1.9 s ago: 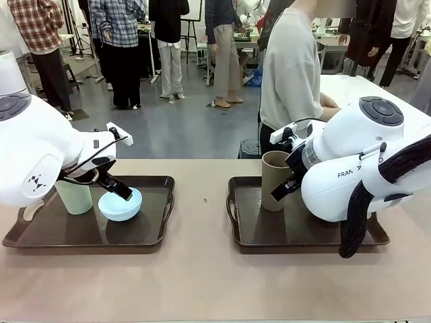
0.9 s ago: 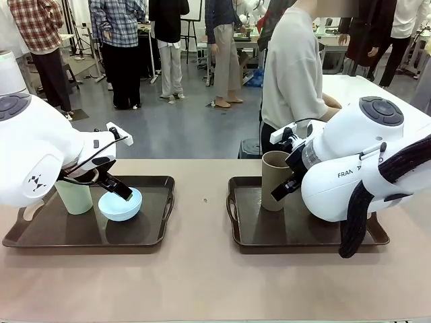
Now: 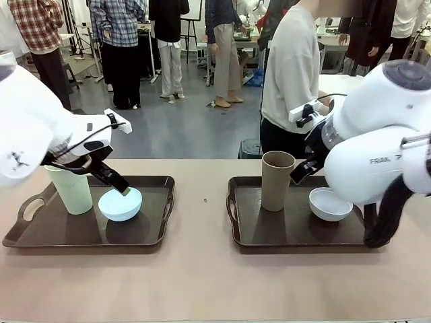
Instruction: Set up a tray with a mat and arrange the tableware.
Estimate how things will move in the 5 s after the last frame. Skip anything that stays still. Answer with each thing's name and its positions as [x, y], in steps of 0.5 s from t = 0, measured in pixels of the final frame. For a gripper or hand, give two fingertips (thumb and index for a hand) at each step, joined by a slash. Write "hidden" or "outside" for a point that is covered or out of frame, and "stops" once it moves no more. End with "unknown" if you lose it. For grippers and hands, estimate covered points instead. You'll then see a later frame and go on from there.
pale pink cloth mat: hidden [347, 120] [342, 113] [323, 110] [282, 112] [244, 116] [205, 122] [167, 127] [138, 133] [124, 139] [112, 141]
hand on the left: outside [347, 114]/[352, 120] [338, 106]/[340, 114] [314, 101]/[314, 111] [269, 103]/[267, 114] [229, 104]/[224, 113] [195, 107]/[190, 114] [160, 110]/[156, 115] [132, 114]/[127, 118] [113, 121]/[105, 124] [97, 126]/[87, 129]
hand on the right: outside outside outside [319, 98]/[326, 104] [279, 100]/[286, 105] [245, 104]/[254, 110] [211, 111]/[217, 119] [177, 118]/[180, 129] [152, 124]/[155, 136] [142, 130]/[148, 139] [138, 128]/[143, 136]
robot's left gripper: [125, 193]/[103, 178] [62, 203]/[37, 183] [48, 203]/[21, 183] [46, 200]/[19, 182] outside outside outside outside stops
robot's right gripper: [322, 166]/[296, 181] [374, 188]/[341, 205] [385, 198]/[350, 215] [393, 199]/[358, 210] outside outside outside outside stops

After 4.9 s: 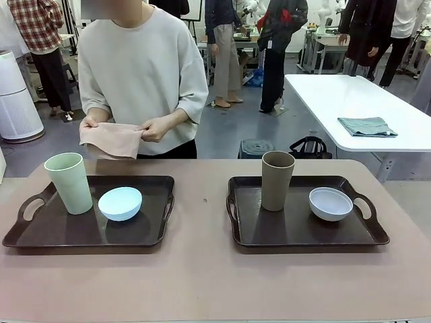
pale pink cloth mat: [111, 141] [114, 141] [106, 140] [108, 138] [109, 137] [112, 135] [116, 132] [122, 131] [128, 131] [135, 131] [124, 132]
hand on the left: [97, 126]/[88, 129] [97, 127]/[87, 131] [90, 128]/[80, 131] [94, 121]/[85, 124] [99, 114]/[91, 116] [108, 108]/[104, 114] [118, 102]/[119, 112] [121, 101]/[121, 111] [123, 100]/[123, 109] [126, 100]/[125, 108] [122, 98]/[118, 104]
hand on the right: [137, 129]/[141, 136] [143, 127]/[147, 135] [137, 127]/[140, 133] [141, 133]/[142, 140] [144, 139]/[143, 147] [136, 123]/[135, 135] [125, 102]/[125, 119] [130, 103]/[126, 119] [134, 104]/[127, 120] [138, 105]/[129, 120] [137, 112]/[132, 120]
robot's right gripper: outside outside outside outside outside outside [371, 146]/[343, 129] [292, 155]/[264, 153] [284, 157]/[257, 156] [264, 158]/[238, 160] [216, 154]/[183, 156]

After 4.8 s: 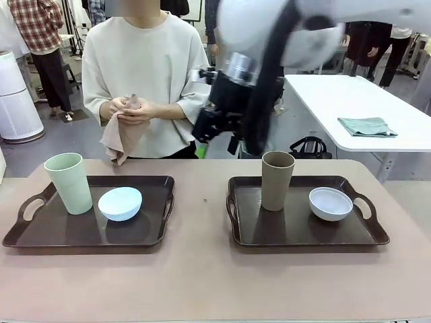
pale pink cloth mat: [124, 131] [124, 134] [121, 127] [125, 119] [133, 114] [131, 119] [129, 124] hidden hidden hidden hidden
hand on the left: [127, 102]/[124, 108] [113, 92]/[109, 97] [99, 74]/[96, 79] [101, 62]/[101, 68] [108, 67]/[109, 73] [103, 83]/[103, 89] [105, 93]/[103, 101] [113, 99]/[112, 107] [118, 103]/[118, 110] [117, 99]/[118, 107] [120, 98]/[121, 105]
hand on the right: [124, 110]/[119, 116] [156, 116]/[153, 126] [166, 127]/[166, 138] [165, 119]/[165, 129] [164, 109]/[162, 117] [164, 108]/[162, 116] outside outside outside outside outside
robot's left gripper: outside outside/[4, 125] [18, 153]/[32, 135] [20, 153]/[34, 135] [20, 154]/[34, 136] [15, 161]/[31, 143] [1, 177]/[22, 159] [14, 183]/[34, 166] [33, 183]/[48, 167] [59, 185]/[71, 169] [65, 191]/[77, 175]
robot's right gripper: [229, 153]/[199, 156] [198, 163]/[163, 165] [175, 172]/[140, 176] [172, 171]/[139, 175] [173, 172]/[139, 175] [170, 175]/[136, 178] [158, 184]/[124, 187] [158, 195]/[126, 199] [156, 201]/[124, 205] stops

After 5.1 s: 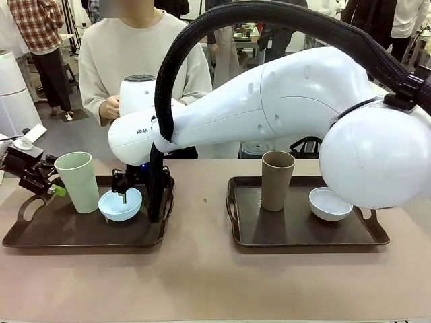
light green cup: [78, 182] [78, 182] [79, 185] [83, 188] [78, 185] [74, 182] [63, 173] [29, 142] [1, 117] stops
light blue bowl: [120, 203] [120, 203] [120, 203] [121, 204] [121, 204] [120, 204] [119, 198] [117, 167] [116, 142] stops
pale pink cloth mat: hidden hidden [135, 128] [129, 133] [126, 117] [123, 101] [119, 94] [113, 121] [104, 151] [88, 192] [88, 213]
hand on the left: [121, 98]/[121, 105] [122, 98]/[122, 104] [124, 102]/[123, 108] [94, 111]/[90, 115] [81, 83]/[79, 89] [68, 55]/[69, 63] [53, 42]/[57, 51] [34, 86]/[35, 94] [17, 133]/[14, 140] [11, 190]/[0, 195] [9, 196]/[6, 206]
hand on the right: outside outside outside [165, 108]/[164, 116] [173, 86]/[171, 94] [182, 63]/[179, 72] [188, 55]/[184, 65] [186, 102]/[184, 111] [181, 148]/[180, 157] [165, 190]/[165, 198] [157, 208]/[165, 217]
robot's left gripper: [66, 193]/[78, 177] [70, 198]/[84, 182] [71, 199]/[88, 182] [81, 205]/[98, 187] [99, 200]/[100, 199] [93, 200]/[97, 196] [66, 195]/[78, 180] [15, 153]/[30, 137] outside/[11, 123] outside/[15, 126] outside/[15, 126]
robot's right gripper: [157, 199]/[125, 202] [157, 200]/[126, 202] [156, 203]/[125, 205] [151, 204]/[124, 206] [148, 205]/[128, 207] [138, 205]/[135, 205] [142, 201]/[140, 201] [144, 163]/[142, 163] [143, 143]/[141, 143] stops

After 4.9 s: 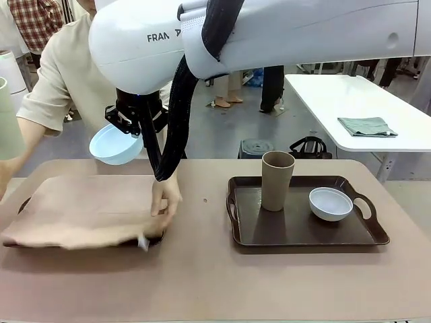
light green cup: [1, 118] [1, 118] [1, 118] [1, 118] [1, 118] [12, 131] [24, 147] [35, 158] [45, 166] [54, 175] [59, 183]
light blue bowl: [116, 143] [116, 143] [116, 143] [116, 143] [116, 143] [114, 148] [119, 164] [122, 177] [122, 185] [123, 193] [128, 200]
pale pink cloth mat: [88, 211] [88, 221] stops
hand on the left: [1, 199]/[0, 210] [41, 181]/[32, 190] [64, 171]/[52, 175] outside outside outside outside outside outside outside outside
hand on the right: [154, 213]/[164, 223] [169, 187]/[172, 196] [180, 167]/[182, 176] [205, 161]/[209, 169] [213, 162]/[217, 170] [209, 162]/[214, 170] [209, 161]/[214, 170] [218, 158]/[222, 166] [232, 151]/[235, 158] [244, 146]/[246, 151] outside
robot's left gripper: outside/[15, 126] outside/[15, 126] outside/[15, 126] outside/[15, 126] outside/[15, 126] [7, 152]/[25, 134] [30, 171]/[47, 154] [33, 174]/[49, 158] [47, 185]/[62, 169] [60, 197]/[74, 181] [64, 204]/[77, 187]
robot's right gripper: [144, 144]/[141, 144] [144, 144]/[141, 144] [144, 144]/[141, 144] [144, 144]/[141, 144] [144, 144]/[141, 144] [139, 146]/[137, 146] [143, 171]/[141, 171] [143, 174]/[141, 174] [140, 189]/[138, 189] [143, 198]/[141, 197] [149, 204]/[147, 204]

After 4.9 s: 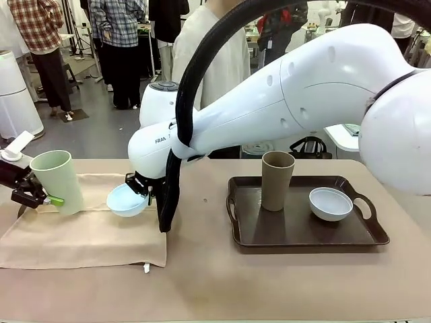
light green cup: [58, 182] [63, 187] stops
teal cloth mat: [367, 127] hidden hidden [367, 127] [368, 127] [369, 127] [364, 125] [357, 122] [348, 122] [320, 124] [296, 126]
hand on the left: outside outside outside [349, 129]/[348, 133] [361, 130]/[359, 136] [375, 129]/[375, 136] [372, 124]/[373, 133] [359, 120]/[359, 130] [341, 118]/[340, 128] [310, 118]/[309, 128] outside
hand on the right: outside outside outside outside [346, 115]/[353, 114] [353, 114]/[361, 114] [357, 111]/[366, 112] [353, 109]/[363, 111] [344, 109]/[352, 112] [318, 112]/[326, 112] [298, 115]/[307, 114]
robot's left gripper: [63, 204]/[77, 186] [65, 209]/[80, 189] [65, 209]/[79, 189] [47, 206]/[61, 186] [3, 204]/[18, 187] outside [40, 160]/[30, 147] [52, 162]/[32, 151] [52, 160]/[32, 148] [52, 160]/[32, 148] [44, 179]/[19, 167]
robot's right gripper: [147, 203]/[145, 202] [153, 208]/[144, 207] [162, 206]/[135, 204] [161, 190]/[131, 187] [165, 178]/[133, 175] [185, 168]/[150, 168] [214, 166]/[178, 167] [234, 162]/[196, 164] [230, 164]/[193, 166] [230, 164]/[192, 165] [242, 168]/[204, 171]

